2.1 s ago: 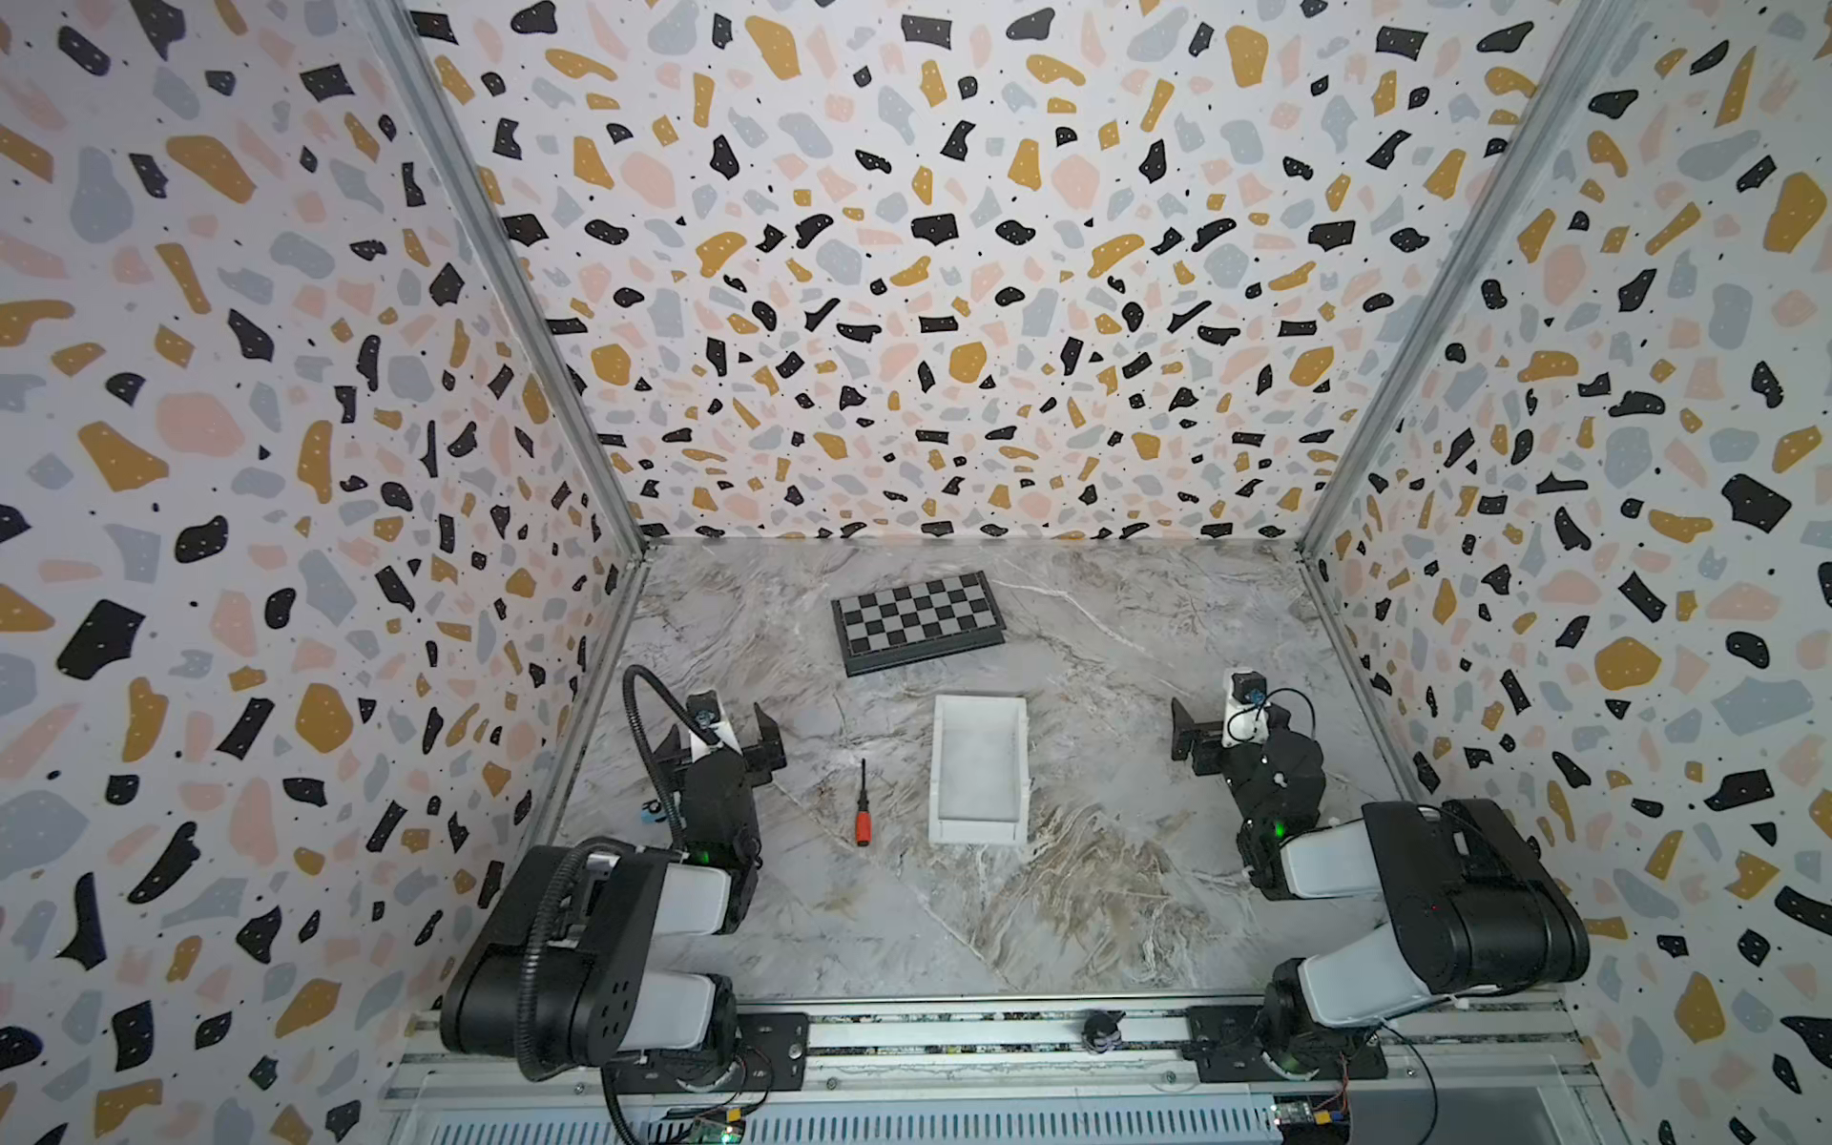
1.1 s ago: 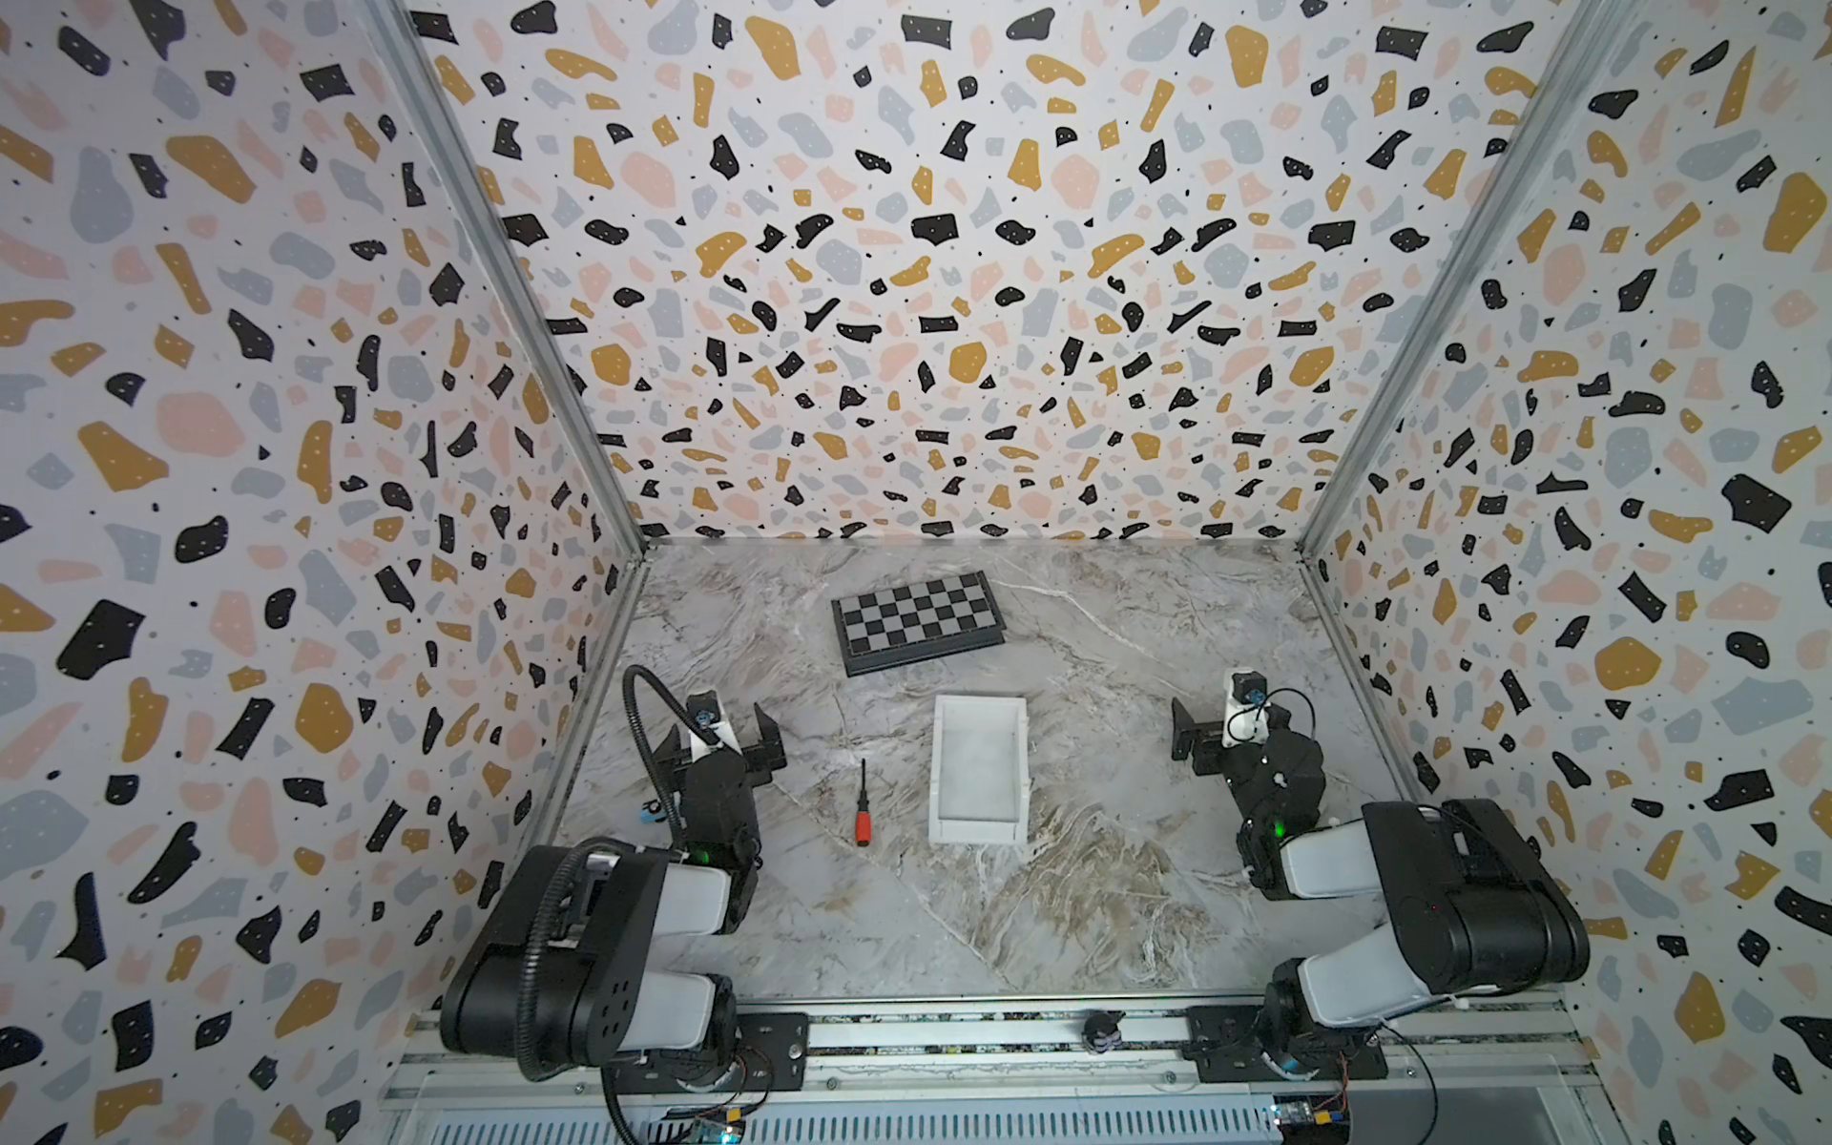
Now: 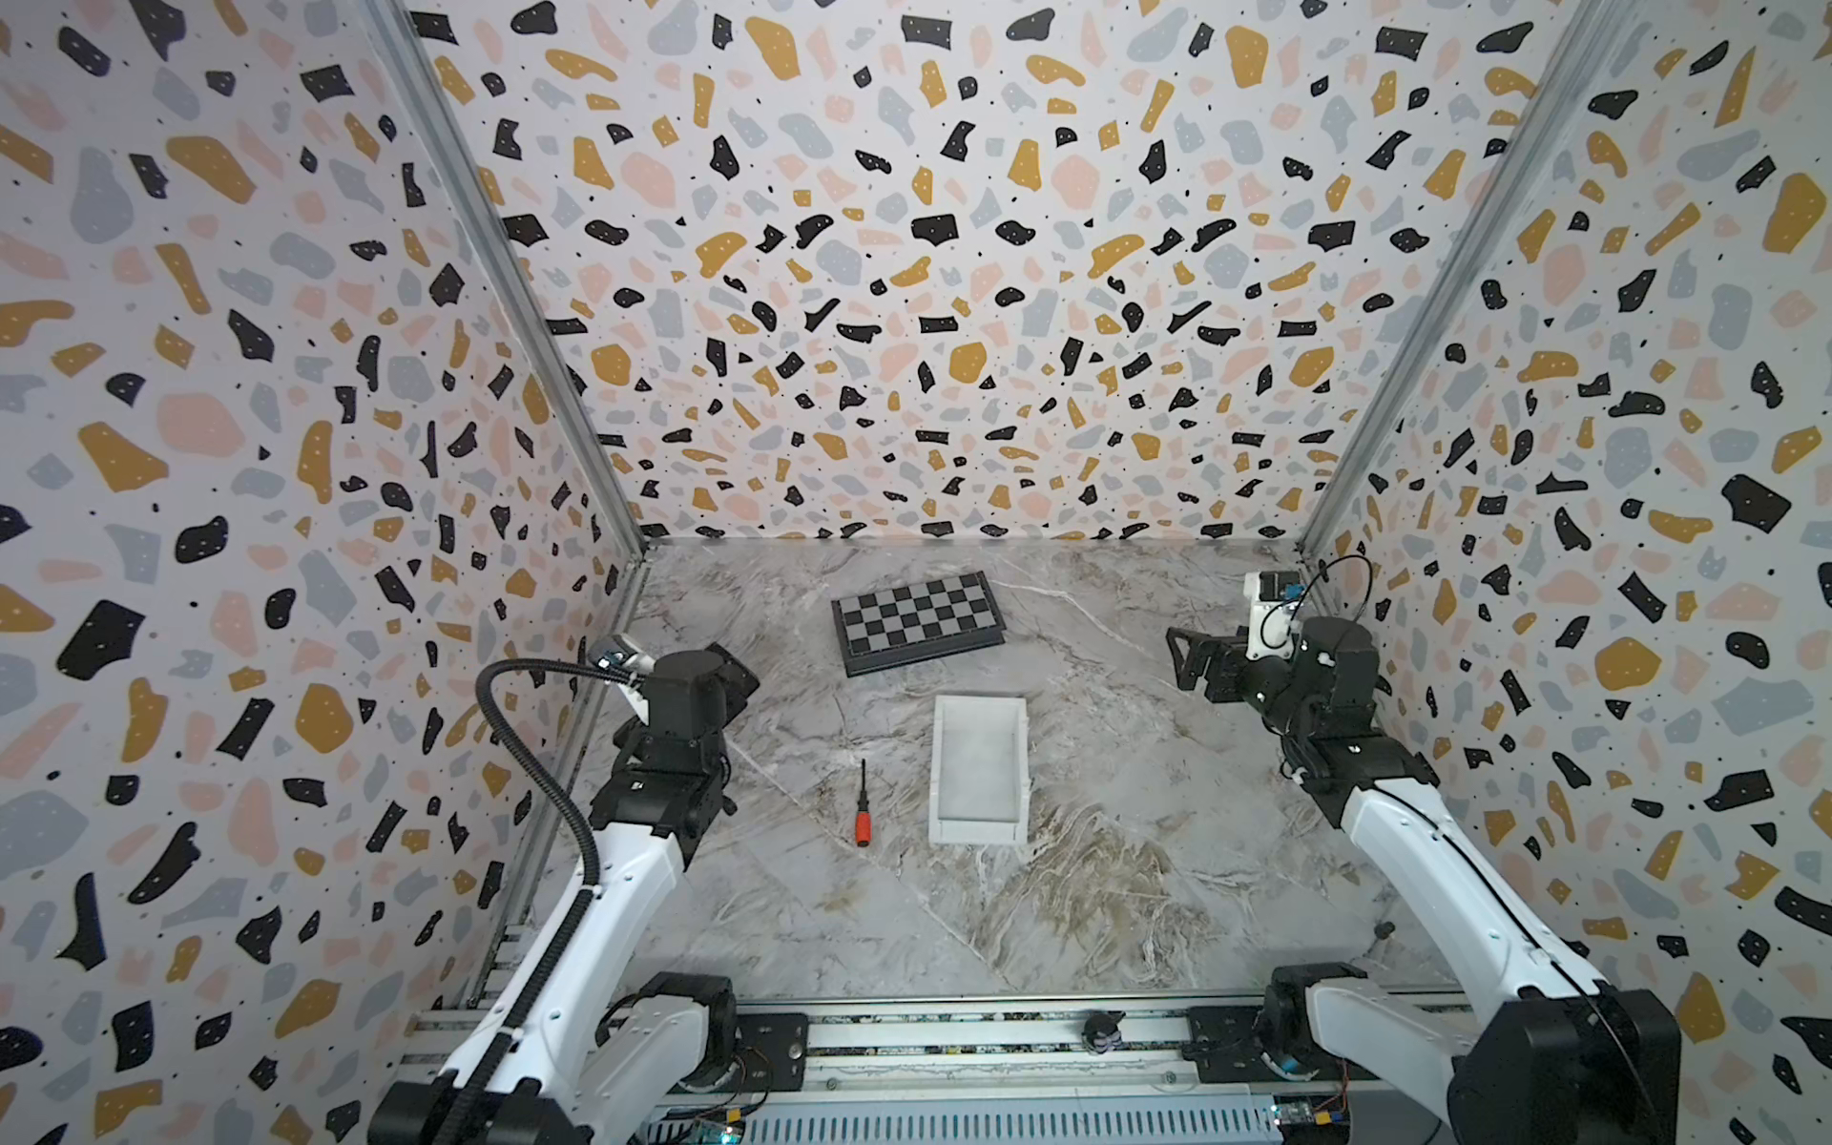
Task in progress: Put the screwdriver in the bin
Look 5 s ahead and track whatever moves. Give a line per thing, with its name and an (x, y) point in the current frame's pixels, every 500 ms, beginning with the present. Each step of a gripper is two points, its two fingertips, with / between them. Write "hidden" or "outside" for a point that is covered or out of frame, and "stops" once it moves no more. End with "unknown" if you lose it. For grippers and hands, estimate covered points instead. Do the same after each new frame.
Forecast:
orange-handled screwdriver: (862, 804) (862, 804) (862, 804) hidden hidden hidden hidden hidden hidden hidden (962, 773)
left gripper: (655, 676)/(719, 644) (807, 750)/(862, 750) (839, 790)/(887, 793) (847, 813)/(884, 813) (856, 813)/(873, 813) (884, 770)/(898, 773) (949, 746)/(963, 750) (977, 780)/(988, 786) (981, 788)/(993, 797) (977, 778)/(1003, 799) (986, 709)/(1032, 737)
right gripper: (1165, 633)/(1228, 627) (1105, 693)/(1151, 681) (1102, 707)/(1145, 696) (1108, 713)/(1148, 701) (1116, 710)/(1156, 698) (1116, 710)/(1156, 698) (1121, 710)/(1161, 699) stops

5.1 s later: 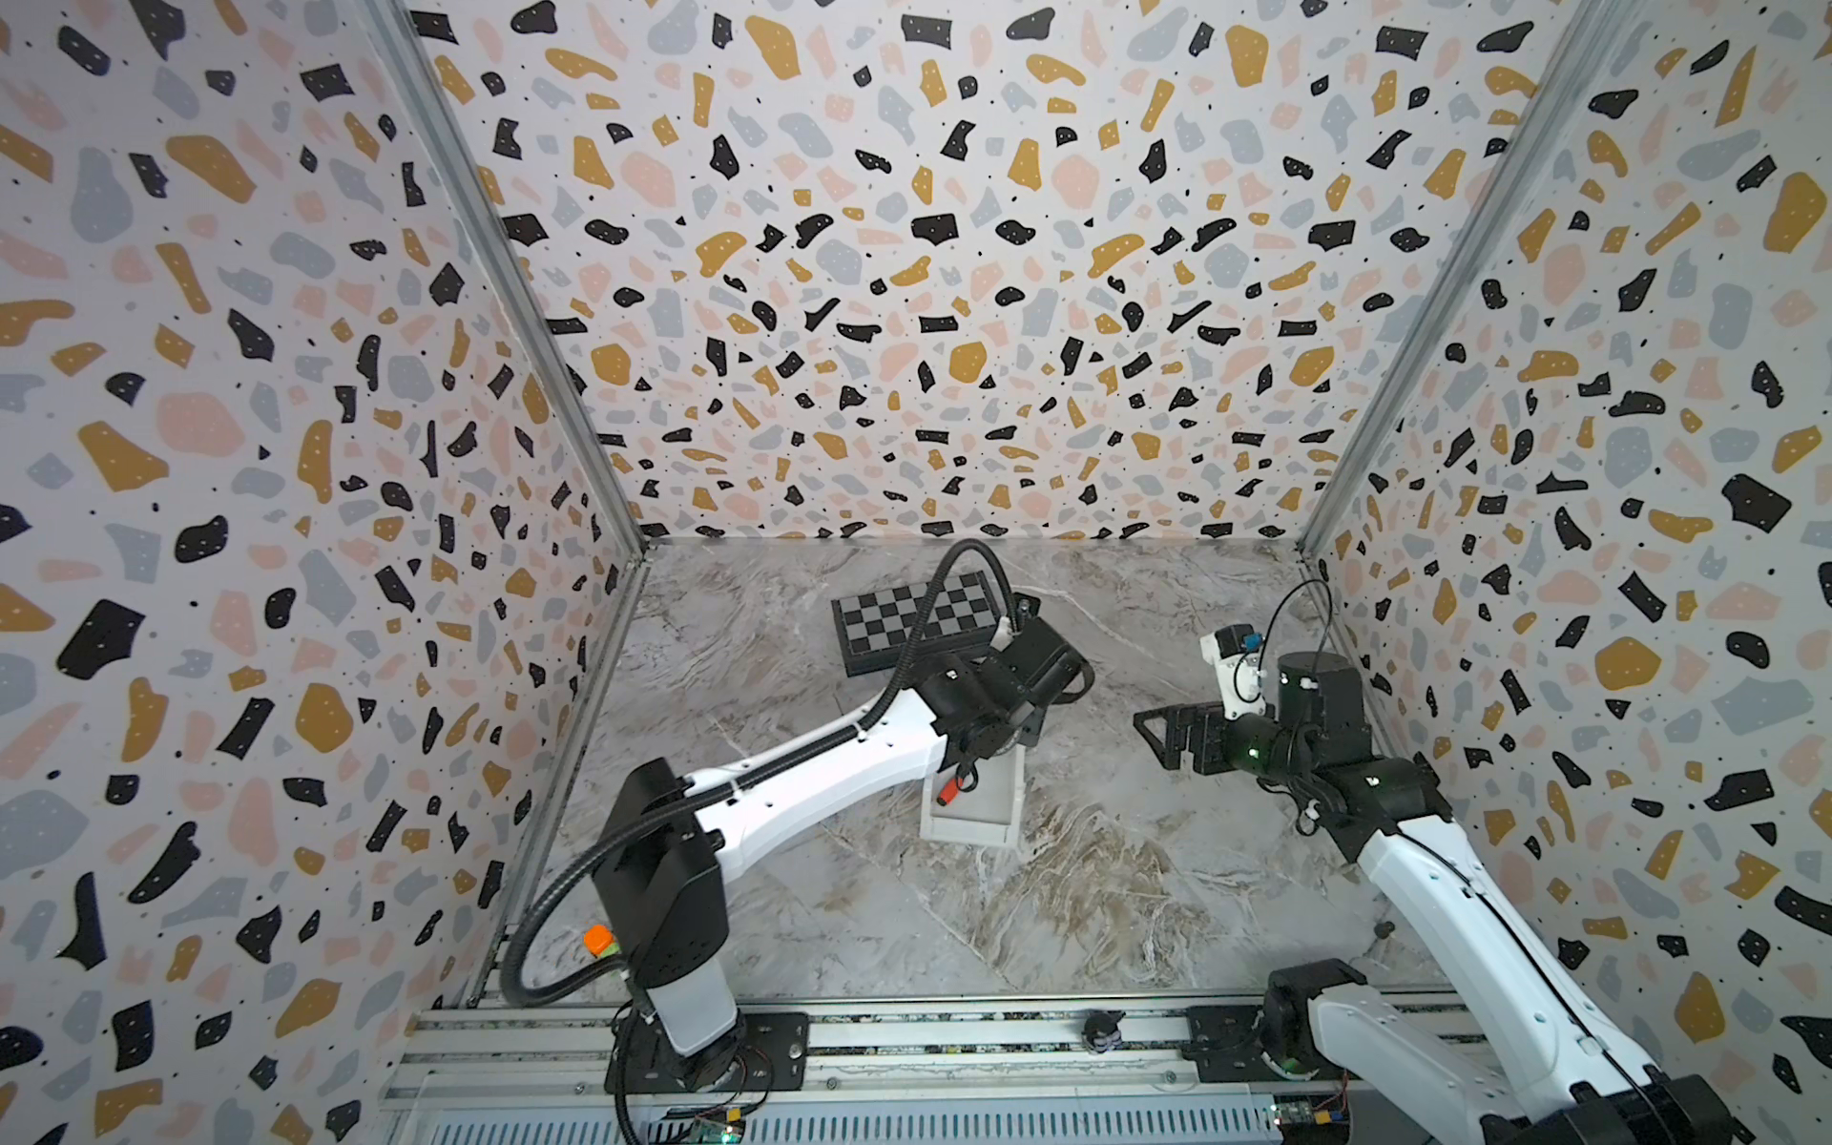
left gripper: (988, 698)/(1036, 727) (853, 633)/(927, 644) (717, 631)/(804, 620) (666, 674)/(755, 654) (660, 724)/(745, 699) (678, 722)/(764, 702) stops
right gripper: (1134, 716)/(1174, 704) (1134, 698)/(1174, 690) (1092, 698)/(1141, 687) (1130, 700)/(1187, 693) (1186, 702)/(1253, 702) (1178, 708)/(1247, 705) (1174, 708)/(1243, 705) (1177, 696)/(1245, 696) (1171, 698)/(1240, 696) stops

